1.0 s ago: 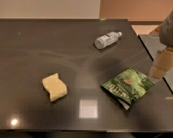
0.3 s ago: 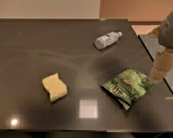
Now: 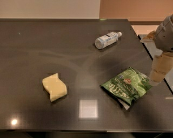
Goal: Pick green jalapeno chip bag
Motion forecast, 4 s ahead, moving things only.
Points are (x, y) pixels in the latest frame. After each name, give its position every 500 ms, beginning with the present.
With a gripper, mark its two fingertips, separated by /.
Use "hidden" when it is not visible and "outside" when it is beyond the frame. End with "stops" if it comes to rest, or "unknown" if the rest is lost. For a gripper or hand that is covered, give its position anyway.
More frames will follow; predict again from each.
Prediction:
green jalapeno chip bag: (128, 87) (128, 87) (128, 87) (128, 87) (128, 87) (127, 87) (128, 84) (129, 74) (131, 65)
robot gripper: (141, 41)/(153, 85) (136, 49)/(151, 90) (131, 56)/(148, 96) (127, 63)/(146, 102) (124, 67)/(144, 106) (125, 73)/(137, 97) (129, 73)/(134, 86) (132, 63)/(136, 76) (135, 53)/(138, 65)

